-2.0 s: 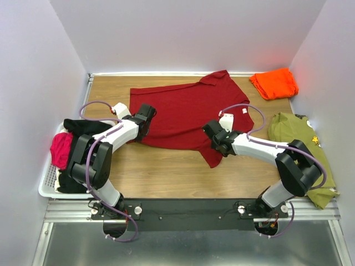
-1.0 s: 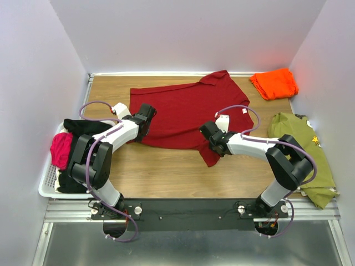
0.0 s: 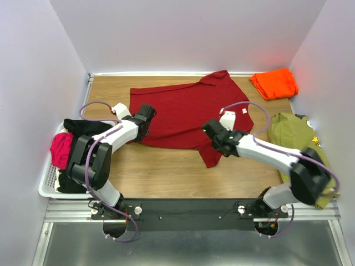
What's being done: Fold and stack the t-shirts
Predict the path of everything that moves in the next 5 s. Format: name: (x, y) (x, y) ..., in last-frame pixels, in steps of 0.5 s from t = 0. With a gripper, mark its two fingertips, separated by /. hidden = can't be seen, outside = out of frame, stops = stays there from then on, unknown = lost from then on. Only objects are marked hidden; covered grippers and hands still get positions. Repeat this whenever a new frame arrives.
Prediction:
dark red t-shirt: (194, 116) (195, 117) (196, 117) (194, 114) (193, 112) (193, 108) (194, 107) (195, 109) (196, 112) stops
robot's left gripper: (127, 134)/(127, 134) (139, 137)/(139, 137) (133, 141)/(133, 141) (132, 142)/(132, 142) (128, 127)/(128, 127) (129, 125)/(129, 125) (126, 120)/(126, 120) (122, 133)/(122, 133) (123, 138)/(123, 138) (125, 137)/(125, 137) (125, 125)/(125, 125)
robot's right gripper: (220, 141)/(220, 141) (247, 134)/(247, 134) (263, 136)/(263, 136) (261, 133)/(261, 133) (249, 119)/(249, 119) (256, 103)/(256, 103) (266, 98)/(266, 98) (272, 119)/(272, 119) (275, 130)/(275, 130) (267, 135)/(267, 135) (257, 119)/(257, 119)

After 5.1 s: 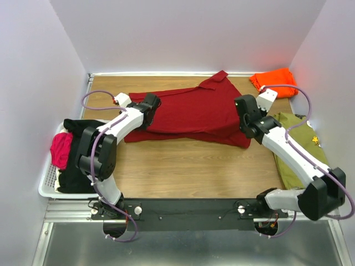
dark red t-shirt: (193, 112) (193, 111) (193, 111) (193, 111) (193, 111) (193, 111) (193, 111) (194, 114) (197, 117) stops
robot's left gripper: (127, 124)/(127, 124) (131, 119)/(131, 119) (132, 120)/(132, 120) (127, 119)/(133, 114) (125, 123)/(132, 118) (129, 134)/(135, 130) (129, 134)/(136, 130) (125, 142)/(132, 137) (122, 146)/(128, 140) (131, 139)/(138, 135) (133, 138)/(138, 135)
robot's right gripper: (255, 117)/(255, 117) (259, 111)/(259, 111) (247, 108)/(247, 108) (238, 99)/(248, 102) (242, 110)/(252, 114) (237, 132)/(246, 135) (238, 136)/(248, 139) (244, 137)/(254, 140) (254, 142)/(263, 146) (257, 137)/(267, 142) (256, 137)/(266, 142)

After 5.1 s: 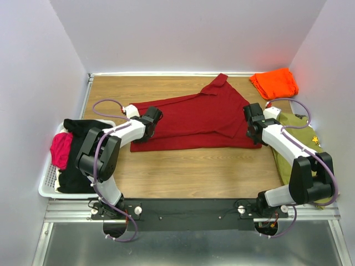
robot's left gripper: (132, 138)/(137, 135) (133, 138)/(136, 136) (134, 135)/(135, 135) (133, 136)/(133, 136) (132, 129)/(132, 129) (131, 128)/(131, 128) (131, 130)/(131, 130) (130, 130)/(130, 130) (129, 131)/(129, 131) (128, 134)/(130, 132) (131, 139)/(135, 136)
robot's right gripper: (256, 136)/(266, 141) (256, 136)/(266, 141) (256, 136)/(266, 141) (256, 136)/(265, 141) (252, 134)/(262, 138) (234, 129)/(244, 133) (227, 135)/(230, 136) (228, 135)/(228, 135) (228, 128)/(228, 128) stops

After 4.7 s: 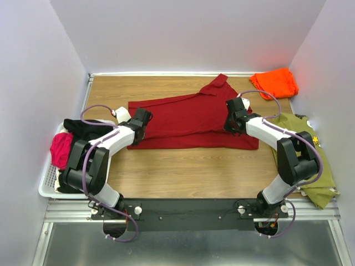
robot's left gripper: (129, 138)/(131, 137) (132, 139)/(136, 136) (133, 139)/(135, 138) (133, 136)/(133, 136) (132, 128)/(132, 128) (134, 120)/(134, 120) (130, 124)/(130, 124) (129, 124)/(129, 124) (125, 124)/(130, 120) (125, 122)/(131, 117) (126, 119)/(135, 113)
robot's right gripper: (228, 128)/(228, 128) (228, 128)/(228, 128) (229, 128)/(229, 128) (229, 129)/(229, 129) (231, 128)/(231, 128) (229, 112)/(229, 112) (223, 109)/(223, 109) (214, 110)/(214, 110) (209, 112)/(209, 112) (203, 110)/(205, 109) (212, 105)/(223, 104)

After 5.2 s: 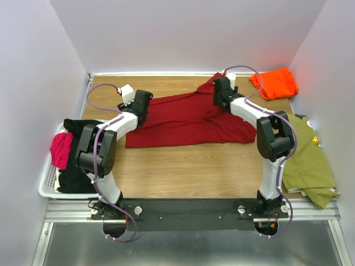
robot's left gripper: (129, 116)/(138, 111) (163, 104)/(172, 102) (195, 102)/(203, 102) (205, 109)/(211, 109) (204, 110)/(204, 110) (200, 103)/(200, 103) (197, 100)/(197, 100) (178, 106)/(185, 104) (173, 112)/(180, 111) (168, 122)/(175, 121) (161, 135)/(169, 134)
robot's right gripper: (219, 102)/(230, 103) (235, 104)/(238, 105) (233, 109)/(235, 109) (233, 111)/(234, 112) (233, 112)/(234, 113) (233, 113)/(234, 114) (232, 112)/(235, 113) (231, 102)/(237, 104) (227, 106)/(230, 107) stops

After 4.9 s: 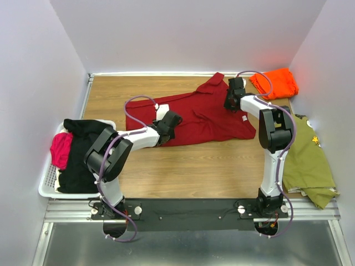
dark red t-shirt: (194, 114) (195, 115) (195, 114) (195, 114) (195, 114) (195, 115) (196, 120) (198, 130) stops
robot's left gripper: (162, 135)/(169, 134) (161, 136)/(168, 135) (161, 136)/(168, 135) (160, 137)/(168, 135) (154, 133)/(161, 131) (142, 140)/(147, 138) (143, 143)/(147, 141) (136, 153)/(140, 150) (134, 125)/(140, 121) (127, 114)/(135, 108) (125, 112)/(129, 110)
robot's right gripper: (227, 107)/(227, 107) (233, 107)/(233, 107) (234, 93)/(234, 93) (230, 99)/(238, 100) (237, 108)/(245, 110) (236, 130)/(243, 132) (239, 139)/(247, 142) (244, 150)/(253, 154) (246, 123)/(254, 128) (240, 122)/(248, 127) (240, 123)/(248, 127)

